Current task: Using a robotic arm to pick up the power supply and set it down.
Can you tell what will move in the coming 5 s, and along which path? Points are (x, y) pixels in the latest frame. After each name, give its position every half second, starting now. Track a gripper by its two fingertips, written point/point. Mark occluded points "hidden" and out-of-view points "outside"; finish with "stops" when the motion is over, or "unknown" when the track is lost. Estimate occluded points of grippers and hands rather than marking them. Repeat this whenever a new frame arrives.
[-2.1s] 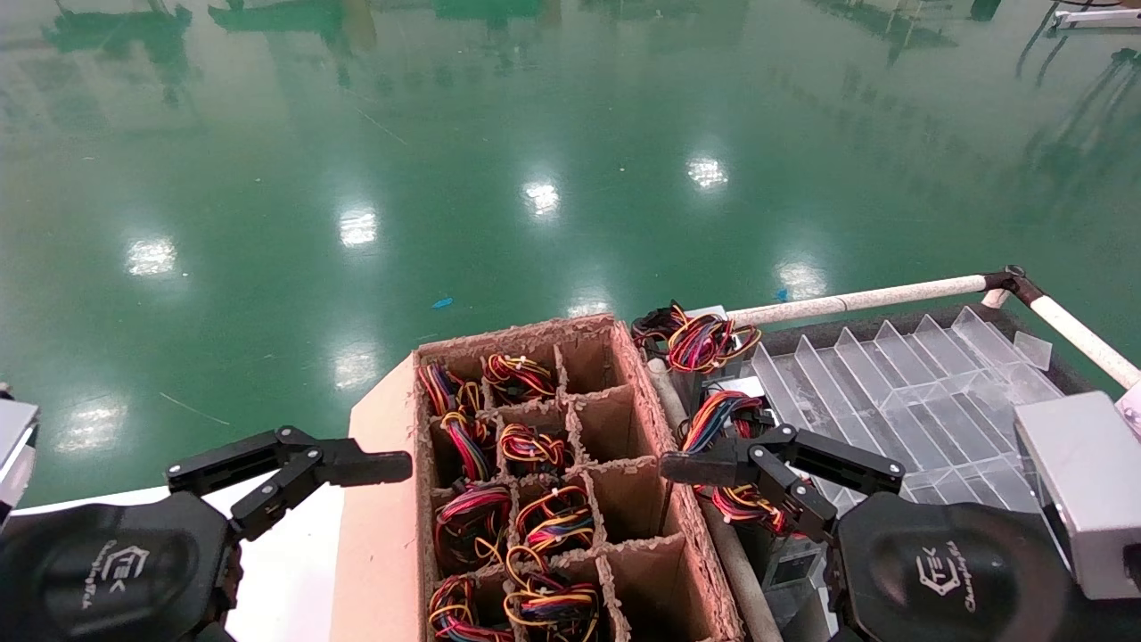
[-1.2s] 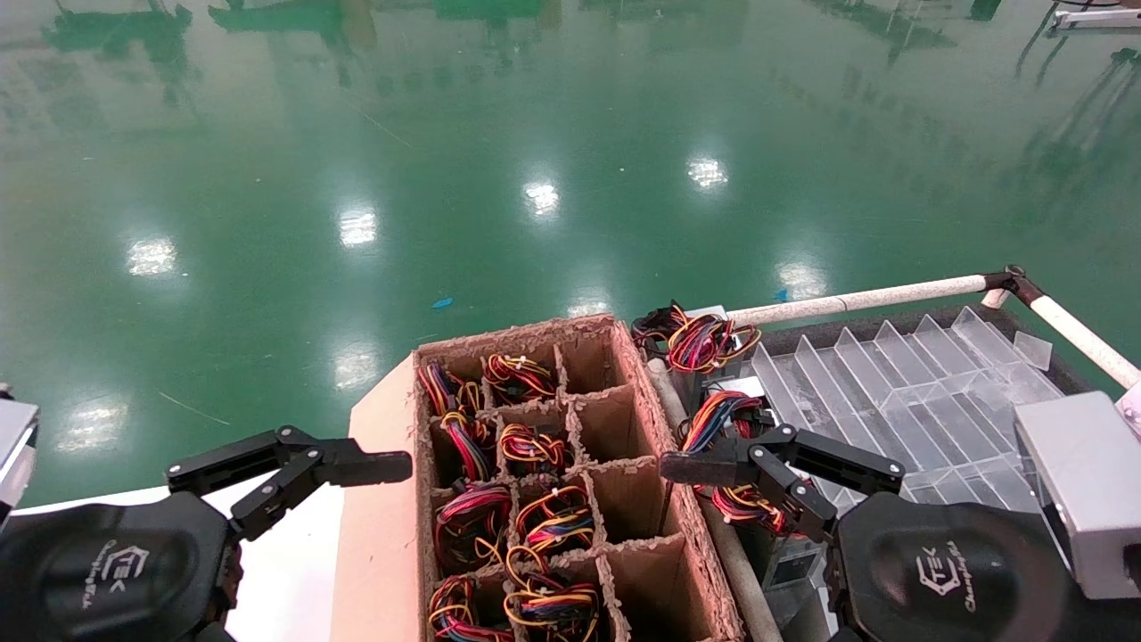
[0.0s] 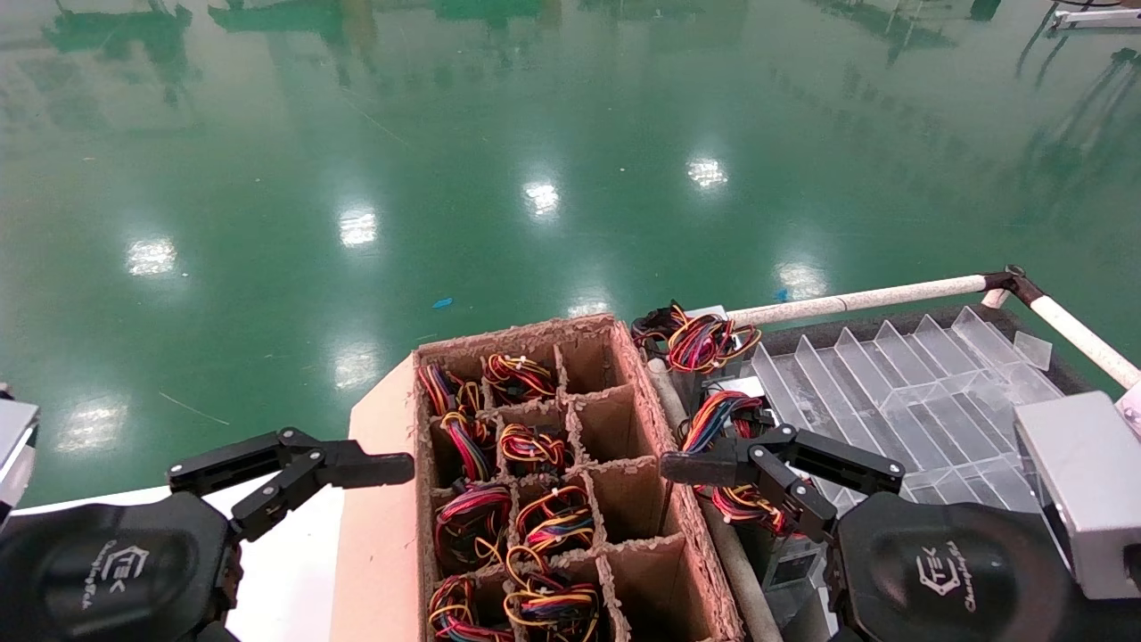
grey power supply with coloured cables: (556, 539) (556, 539) (556, 539) (556, 539) (556, 539) (556, 539) (556, 539) (554, 527) (550, 500) (562, 380) (695, 210)
left gripper: (414, 467)/(410, 640) (428, 492)/(430, 619) (441, 518)/(446, 594) (445, 545)/(445, 567) (444, 544)/(444, 569) (442, 528)/(443, 588) (440, 511)/(443, 607) (432, 492)/(433, 625) (415, 470)/(411, 639) stops
right gripper: (661, 467)/(678, 640) (666, 472)/(675, 640) (667, 474)/(666, 633) (643, 468)/(628, 595) (596, 473)/(593, 587) (582, 494)/(582, 568) (568, 515)/(570, 550) (558, 496)/(561, 506) (552, 417)/(556, 426) (581, 225)/(583, 237) (736, 36)/(740, 48)

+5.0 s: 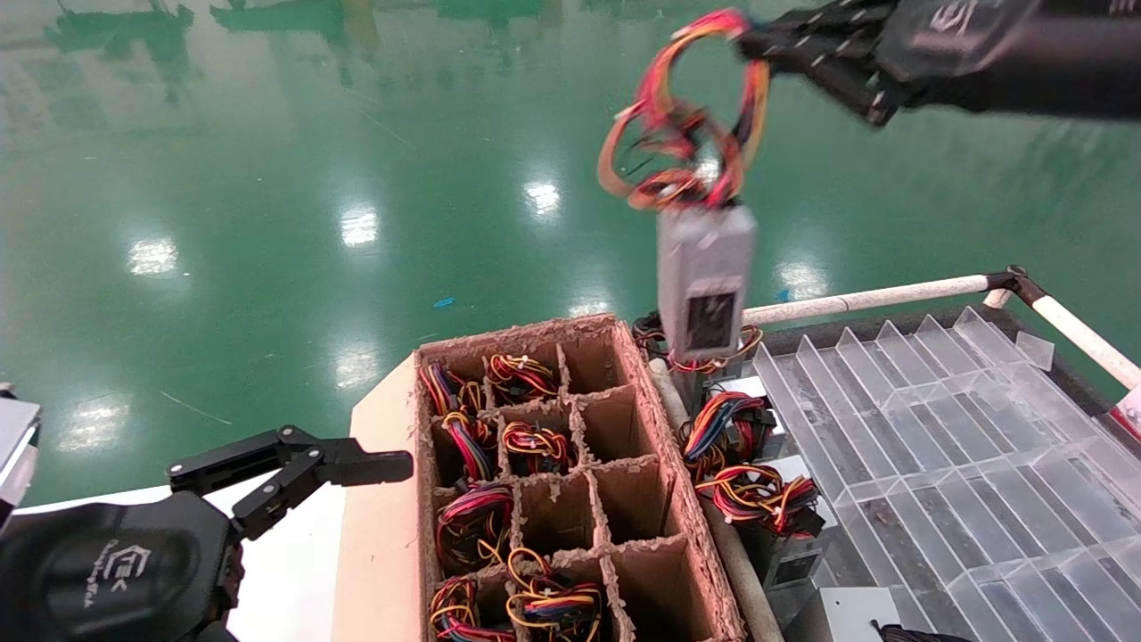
grey power supply with coloured cables: (695, 210) (859, 169) (825, 265) (774, 299) (767, 297) (771, 289) (779, 293) (788, 299) (794, 307) (786, 318) (779, 328)
right gripper: (736, 36)/(740, 48) (877, 50)/(879, 61) (846, 144)/(849, 153) (784, 189)/(788, 198) (777, 190)/(780, 199) (785, 182)/(788, 191) (809, 195)/(812, 204) (837, 213)/(839, 222) (854, 229)/(855, 237) (825, 230)/(827, 239) (797, 232)/(799, 241)

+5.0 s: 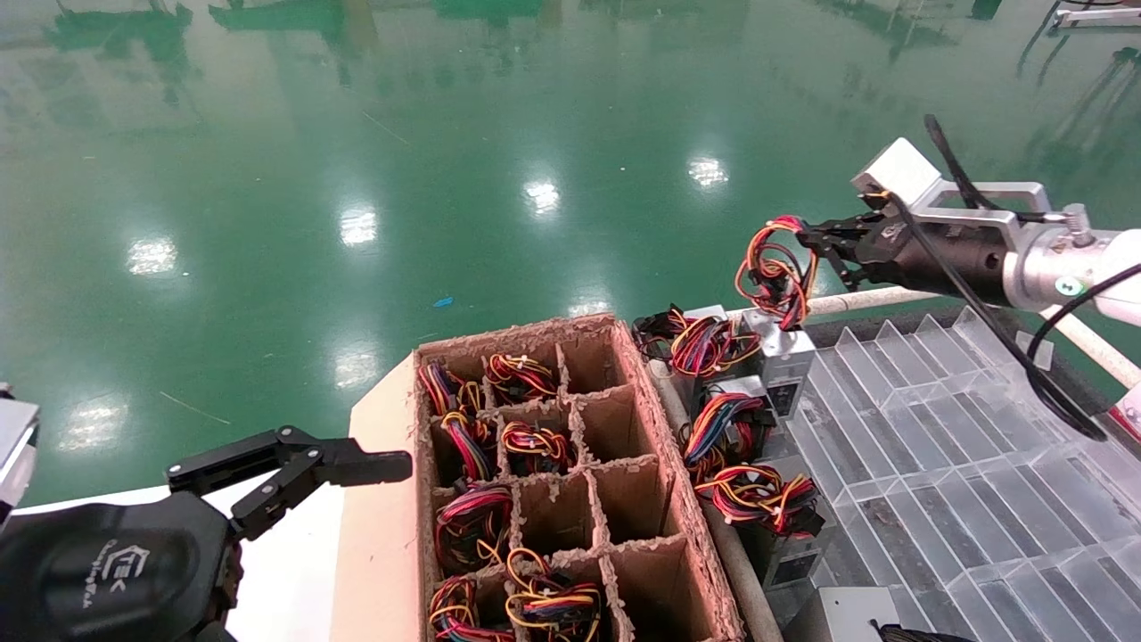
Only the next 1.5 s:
right gripper: (797, 232)/(799, 241) (782, 246)/(784, 254) stops

